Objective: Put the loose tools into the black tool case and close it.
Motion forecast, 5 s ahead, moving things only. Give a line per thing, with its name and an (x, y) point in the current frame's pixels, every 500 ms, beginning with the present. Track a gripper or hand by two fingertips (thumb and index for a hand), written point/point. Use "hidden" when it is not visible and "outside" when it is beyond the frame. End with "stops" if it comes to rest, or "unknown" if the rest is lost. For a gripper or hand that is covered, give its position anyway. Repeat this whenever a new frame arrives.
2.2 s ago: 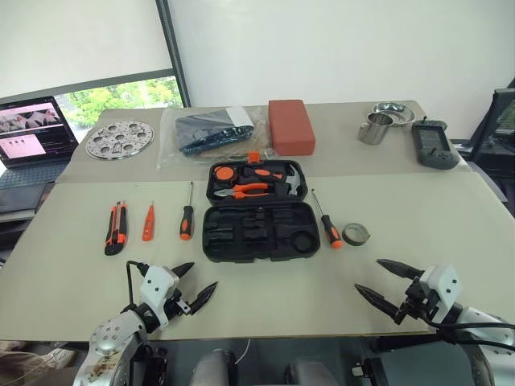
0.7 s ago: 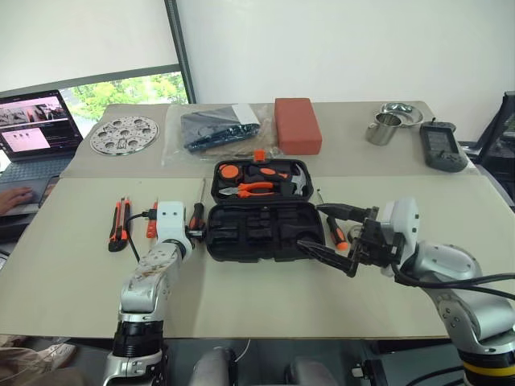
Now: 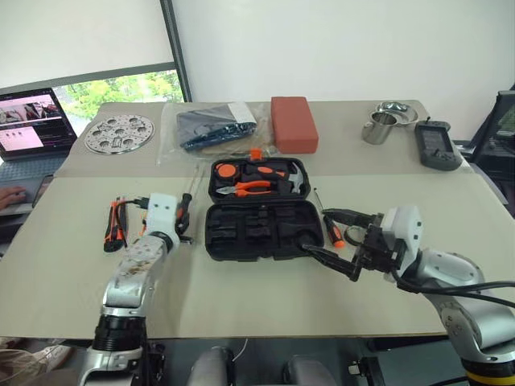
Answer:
black and orange screwdriver: (186, 202) (199, 193) (220, 200) (241, 207) stops
left gripper: (179, 214)/(188, 216) (189, 200)/(196, 205) (207, 202)/(210, 209) (225, 203)/(224, 213) (226, 201)/(225, 217) (233, 187)/(234, 214) (246, 177)/(249, 198) (258, 192)/(256, 196) (257, 203)/(256, 206) (248, 200)/(250, 211) (238, 196)/(245, 216)
right gripper: (321, 211)/(300, 245) (339, 206)/(316, 237) (353, 205)/(327, 233) (367, 203)/(338, 229) (364, 207)/(336, 233) (362, 210)/(335, 235) (360, 212)/(333, 237) (358, 215)/(331, 240) (355, 215)/(327, 240) (355, 213)/(328, 237) (354, 212)/(328, 234)
person's hand: (16, 187)/(26, 188) (28, 177)/(39, 177) (41, 168)/(51, 168) (53, 158)/(64, 158) (48, 155)/(60, 155) (39, 153)/(50, 154) outside outside outside outside outside

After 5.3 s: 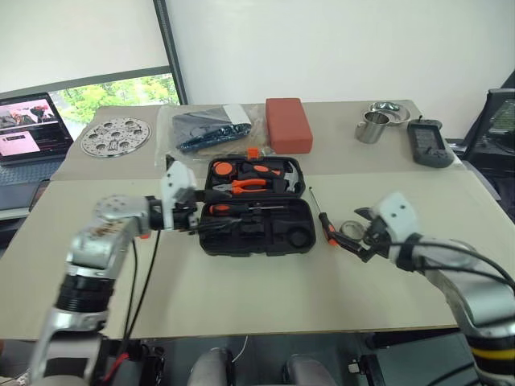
black tool case: (261, 206) (261, 206) (273, 221) (274, 224) (267, 222) (262, 215) (259, 209) (257, 203) stops
black and orange screwdriver: (241, 208) (241, 208) (258, 226) (260, 230) (253, 227) (247, 219) (243, 212) (241, 206) stops
black and orange screwdriver: (328, 224) (328, 224) (341, 220) (344, 219) (334, 219) (330, 220) (333, 220) (336, 220) (336, 218) (318, 210) (286, 202)
left gripper: (232, 195)/(241, 220) (215, 193)/(219, 231) (214, 194)/(217, 236) (216, 194)/(217, 237) (218, 195)/(219, 238) (219, 194)/(219, 236) (221, 193)/(220, 235) (223, 191)/(221, 233) (224, 193)/(222, 235) (211, 193)/(213, 234) (191, 188)/(197, 226)
right gripper: (354, 211)/(328, 232) (333, 209)/(314, 221) (335, 207)/(326, 216) (340, 208)/(323, 213) (328, 209)/(316, 217) (326, 208)/(315, 216) (333, 208)/(322, 215) (334, 217)/(319, 228) (340, 211)/(323, 220) (322, 205)/(313, 213) (292, 198)/(287, 208)

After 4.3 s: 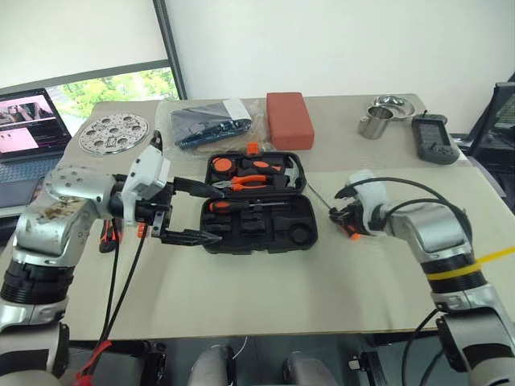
black and orange screwdriver: (337, 216) (288, 200) (283, 204) (279, 208) (279, 208) (279, 208) (270, 212) stops
left gripper: (224, 195)/(223, 238) (192, 190)/(197, 228) (191, 186)/(198, 224) (191, 183)/(198, 220) (193, 182)/(201, 218) (195, 180)/(203, 216) (196, 181)/(203, 217) (196, 182)/(204, 218) (196, 182)/(203, 218) (174, 181)/(189, 212) (137, 202)/(164, 216)
right gripper: (341, 211)/(330, 217) (294, 197)/(288, 207) (289, 199)/(286, 210) (285, 201)/(283, 213) (295, 182)/(288, 201) (317, 196)/(314, 201) (307, 190)/(304, 194) (282, 199)/(278, 203) (262, 208)/(258, 212) (259, 195)/(250, 206) (264, 183)/(251, 208)

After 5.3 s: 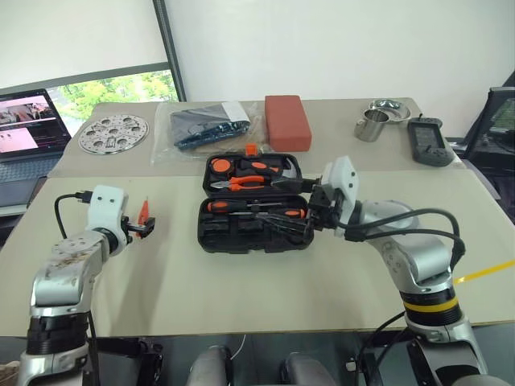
orange voltage tester pen: (142, 221) (146, 219) (152, 216) (184, 213) (219, 212) (240, 213) (240, 218) (236, 217) (233, 216) stops
left gripper: (121, 224)/(150, 224) (133, 221)/(155, 222) (146, 217)/(159, 219) (177, 210)/(185, 215) (211, 206)/(214, 215) (231, 205)/(230, 216) (233, 211)/(233, 222) (232, 208)/(232, 229) (234, 200)/(236, 227) (251, 179)/(258, 196) (265, 205)/(264, 209)
right gripper: (270, 184)/(256, 216) (277, 187)/(263, 219) (282, 188)/(270, 220) (300, 188)/(283, 218) (319, 190)/(297, 218) (328, 193)/(304, 219) (323, 199)/(303, 226) stops

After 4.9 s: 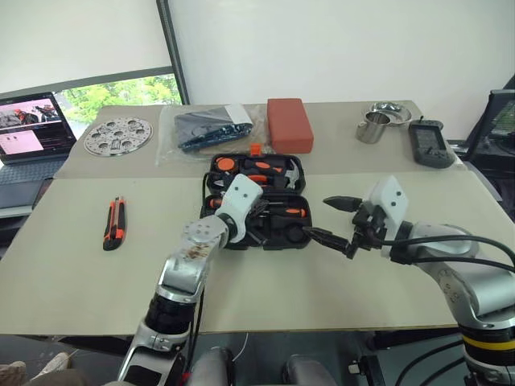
left gripper: (268, 203)/(266, 207) (254, 214)/(253, 218) (244, 216)/(242, 220) (236, 217)/(234, 221) (231, 213)/(230, 218) (236, 206)/(234, 211) (222, 200)/(227, 216) (206, 192)/(219, 222) (109, 211)/(152, 203) (61, 234)/(117, 225) (81, 238)/(130, 224)
right gripper: (323, 201)/(302, 228) (322, 203)/(302, 230) (323, 203)/(302, 230) (322, 203)/(302, 230) (322, 203)/(301, 230) (321, 203)/(300, 230) (319, 201)/(299, 229) (317, 199)/(297, 227) (296, 196)/(280, 226) (281, 186)/(267, 218) (281, 183)/(268, 217)

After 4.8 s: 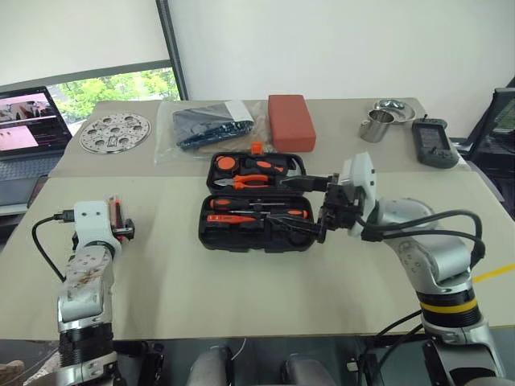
orange voltage tester pen: (231, 219) (231, 219) (231, 219) (231, 219) (231, 219) (231, 219) (231, 219) (231, 219) (232, 218) (236, 215) (239, 212)
orange and black utility knife: (113, 226) (117, 224) (118, 221) (204, 182) (236, 217) (239, 229) (240, 232) (241, 234) (242, 234) (245, 232) (247, 229)
left gripper: (79, 236)/(130, 224) (84, 240)/(130, 223) (103, 233)/(129, 226) (193, 185)/(206, 198) (229, 208)/(228, 229) (234, 218)/(229, 238) (241, 213)/(235, 242) (246, 193)/(245, 223) (242, 207)/(243, 219) (241, 225)/(239, 229) (249, 222)/(247, 226)
right gripper: (280, 182)/(266, 216) (283, 184)/(270, 219) (287, 185)/(273, 219) (309, 186)/(292, 218) (324, 185)/(304, 217) (326, 185)/(305, 216) (326, 186)/(305, 217) (324, 189)/(303, 219) (321, 191)/(300, 221) stops

